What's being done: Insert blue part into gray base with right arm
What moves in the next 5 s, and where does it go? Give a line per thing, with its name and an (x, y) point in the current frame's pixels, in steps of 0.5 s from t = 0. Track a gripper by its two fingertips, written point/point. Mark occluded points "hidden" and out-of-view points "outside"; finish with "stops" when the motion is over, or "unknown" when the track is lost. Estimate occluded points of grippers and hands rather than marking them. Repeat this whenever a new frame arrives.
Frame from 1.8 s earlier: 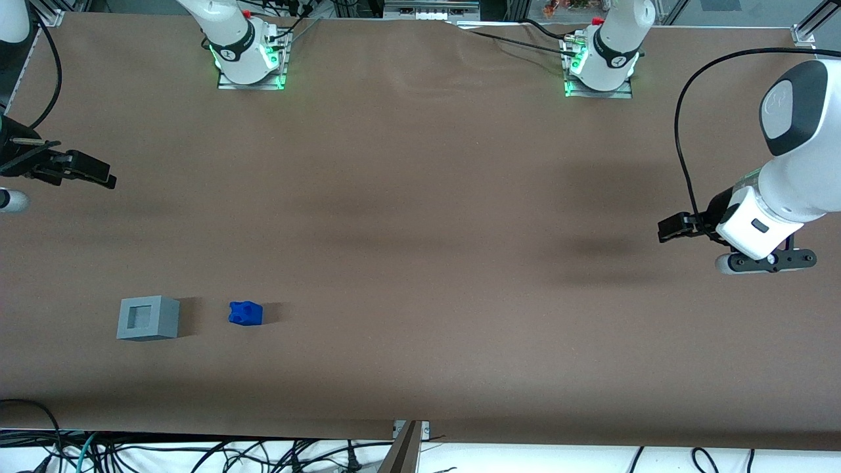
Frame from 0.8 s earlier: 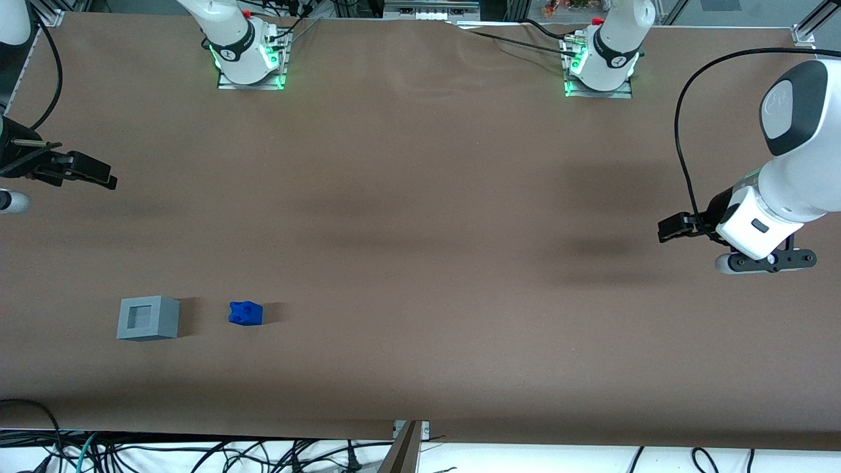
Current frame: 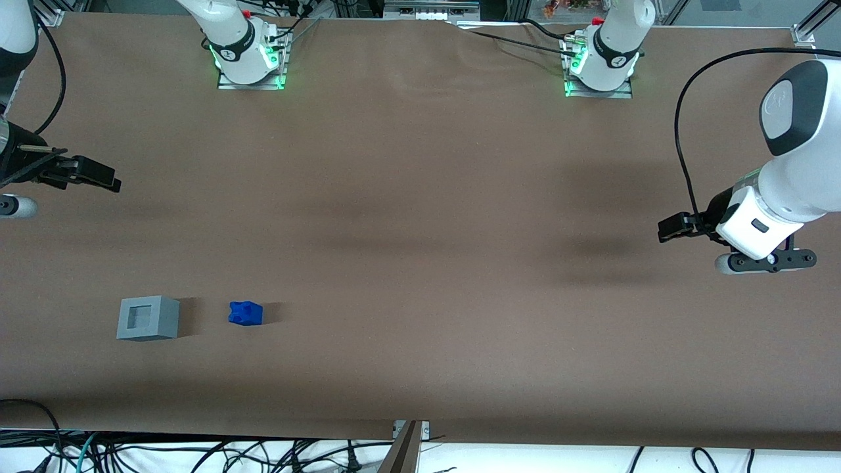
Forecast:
blue part: (246, 313) (246, 313) (246, 313) (246, 313) (246, 313) (246, 313) (224, 316) (184, 323) (148, 324) (123, 322) (124, 317)
gripper: (67, 185)/(116, 187) (69, 185)/(120, 187) (83, 204)/(132, 205) (171, 292)/(211, 295) (205, 317)/(243, 319) (223, 315)/(259, 316) (236, 316)/(255, 317) (179, 325)/(201, 323) (137, 327)/(159, 324) (104, 323)/(127, 319) (110, 319)/(132, 315)

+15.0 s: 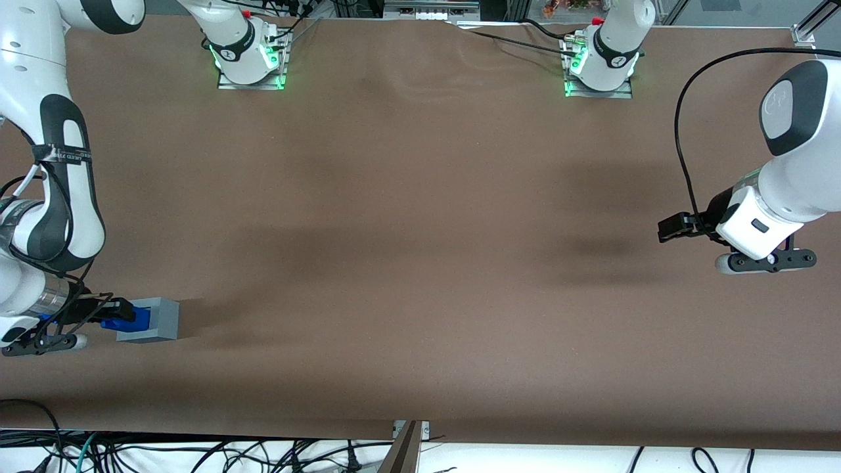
gripper: (113, 321)/(134, 318) (109, 323)/(130, 321) (111, 322)/(132, 319) (113, 320)/(134, 318) (113, 320)/(134, 317) (113, 320)/(134, 317) (119, 314)/(139, 312) (118, 314)/(140, 312) (97, 324)/(136, 320) (73, 305)/(117, 297) (43, 252)/(92, 242)

